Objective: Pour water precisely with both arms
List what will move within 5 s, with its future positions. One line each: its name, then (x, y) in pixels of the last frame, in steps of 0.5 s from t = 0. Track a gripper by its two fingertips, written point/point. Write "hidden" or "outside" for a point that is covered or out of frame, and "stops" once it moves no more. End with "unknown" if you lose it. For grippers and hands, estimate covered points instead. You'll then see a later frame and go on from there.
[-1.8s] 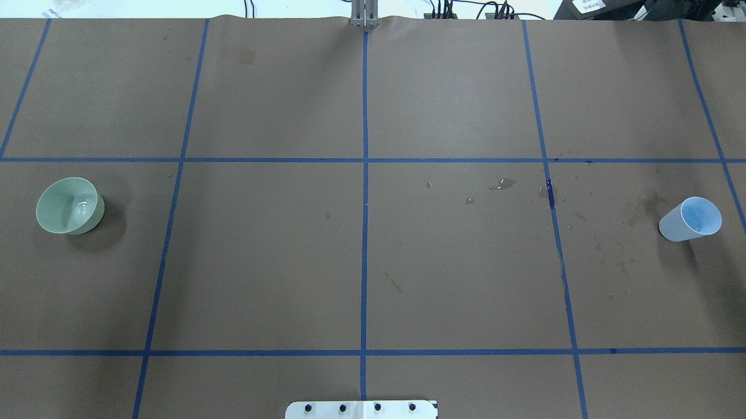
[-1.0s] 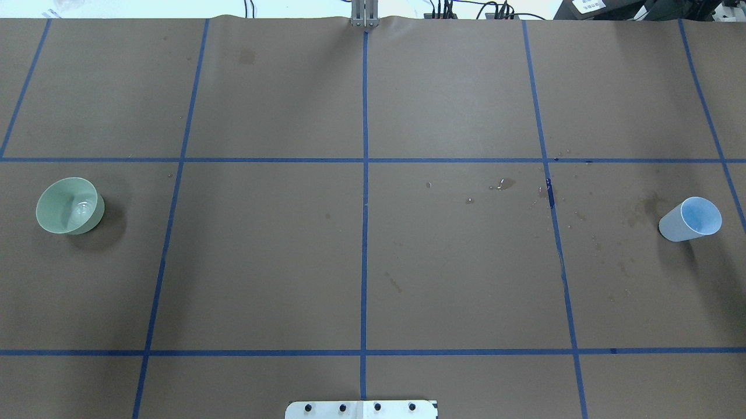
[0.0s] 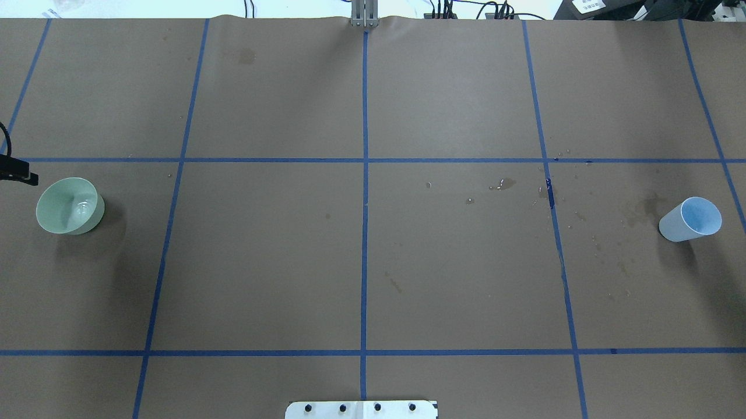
pale green bowl: (70, 206) (70, 206) (71, 206) (73, 206) (75, 206) (83, 208) (123, 168) (242, 142) (332, 144) (366, 167) (369, 175)
robot's left gripper: outside/(33, 181) (9, 194)/(52, 189) (26, 208)/(67, 204) (33, 211)/(68, 208) (45, 214)/(58, 212) (56, 212)/(57, 212) (93, 176)/(94, 176) (210, 132)/(211, 131) (314, 158)/(315, 158) (339, 177)/(340, 176) (341, 184)/(346, 183)

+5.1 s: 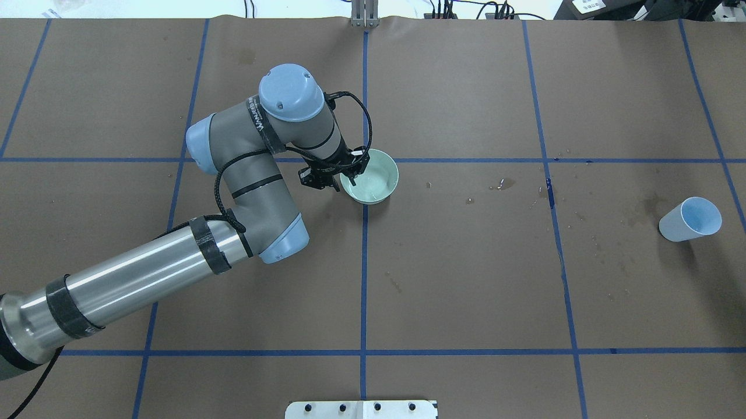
robot's left gripper: (338, 185)/(351, 181) (309, 156)/(350, 139) (213, 109)/(262, 93) (189, 109)/(238, 94) (181, 116)/(230, 101) (178, 120)/(226, 105) (176, 123)/(224, 107) (176, 125)/(224, 110) stops
robot's right gripper: outside outside outside outside outside (735, 215)/outside (701, 230)/outside (684, 232)/(737, 247) (672, 233)/(723, 247) (675, 229)/(726, 242) (671, 228)/(721, 239)

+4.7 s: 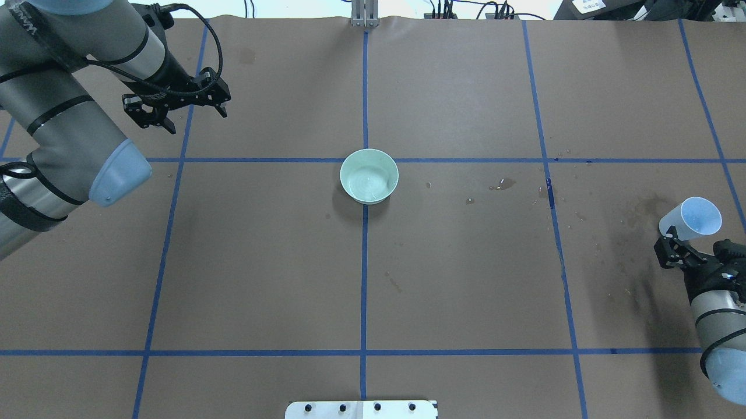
robot's right gripper: (672, 229)/(723, 241) (668, 227)/(718, 238) (660, 226)/(709, 236) (664, 227)/(713, 237) (667, 227)/(717, 237) (672, 225)/(721, 235) (676, 219)/(726, 230) (672, 218)/(722, 229) (678, 215)/(727, 226) (669, 211)/(718, 223) (670, 209)/(718, 219)

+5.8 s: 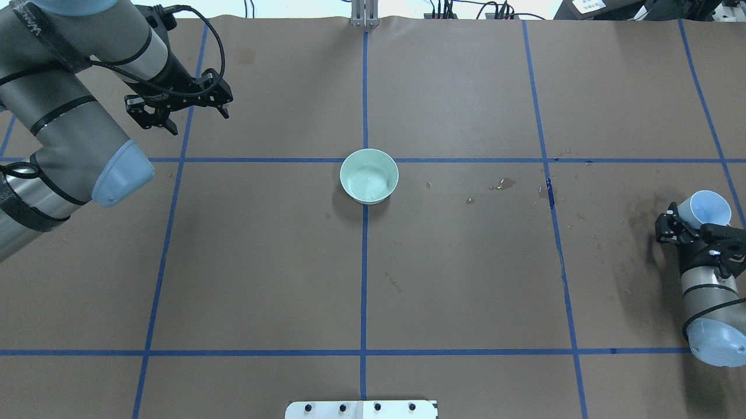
light blue cup: (703, 212) (704, 170) (705, 128) (691, 85) (626, 61) (550, 78) (482, 117) (434, 147) (411, 165) (402, 178) (392, 190)
robot's left gripper: (177, 129)/(224, 115) (177, 129)/(224, 114) (177, 129)/(224, 115) (176, 130)/(223, 116) (176, 132)/(223, 117) (175, 133)/(222, 118) (171, 129)/(219, 115) (136, 128)/(185, 120) (125, 128)/(175, 121) (121, 131)/(171, 123) (120, 132)/(170, 125)
robot's right gripper: (672, 205)/(717, 213) (679, 194)/(716, 200) (696, 149)/(736, 153) (660, 91)/(699, 90) (596, 70)/(632, 64) (516, 93)/(551, 81) (447, 135)/(478, 119) (407, 169)/(436, 149) (384, 182)/(412, 160) (380, 199)/(406, 177) (378, 208)/(404, 186)

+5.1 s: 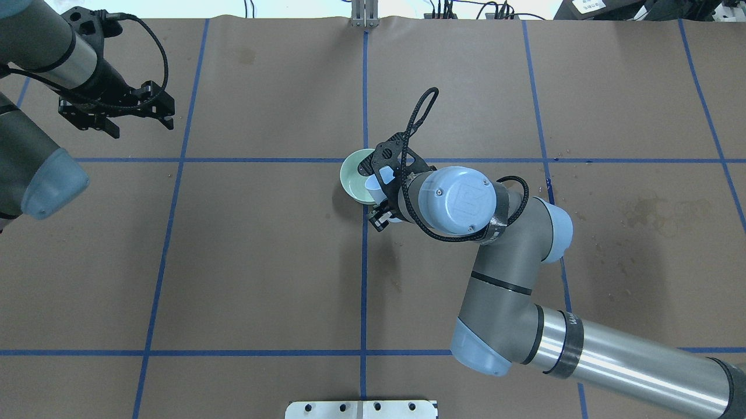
light blue cup: (389, 193) (390, 193) (391, 193) (391, 193) (391, 192) (391, 191) (390, 185) (388, 180) (433, 163) (526, 134) (618, 106)
robot's right gripper: (377, 209)/(403, 188) (375, 210)/(400, 189) (375, 204)/(401, 185) (374, 205)/(400, 185) (378, 209)/(403, 188) (385, 208)/(408, 184) (387, 206)/(410, 182) (374, 199)/(398, 176) (375, 171)/(403, 152) (449, 130)/(484, 117) (592, 113)/(634, 110)

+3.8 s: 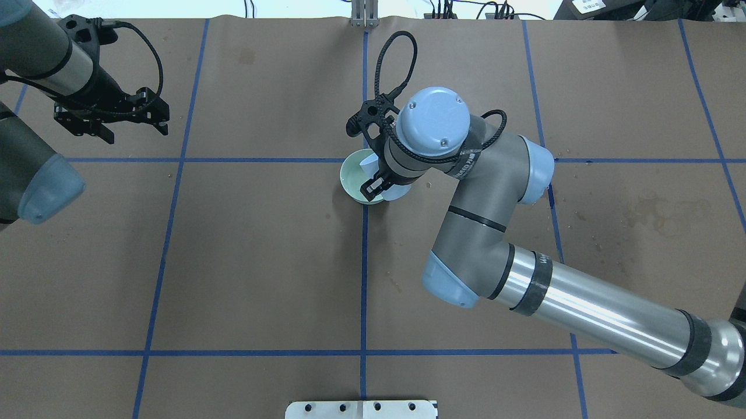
light blue cup: (387, 177) (480, 149) (572, 120) (628, 119) (647, 146) (665, 173) (660, 198) (646, 220) (647, 229) (651, 233) (649, 239)
robot's right gripper: (374, 190)/(399, 169) (391, 147)/(423, 131) (523, 119)/(561, 110) (650, 113)/(695, 116) (651, 144)/(692, 156) (642, 170)/(678, 183) (635, 187)/(670, 200) (620, 210)/(654, 222) (620, 219)/(654, 229) (625, 223)/(661, 232) (624, 229)/(660, 238)

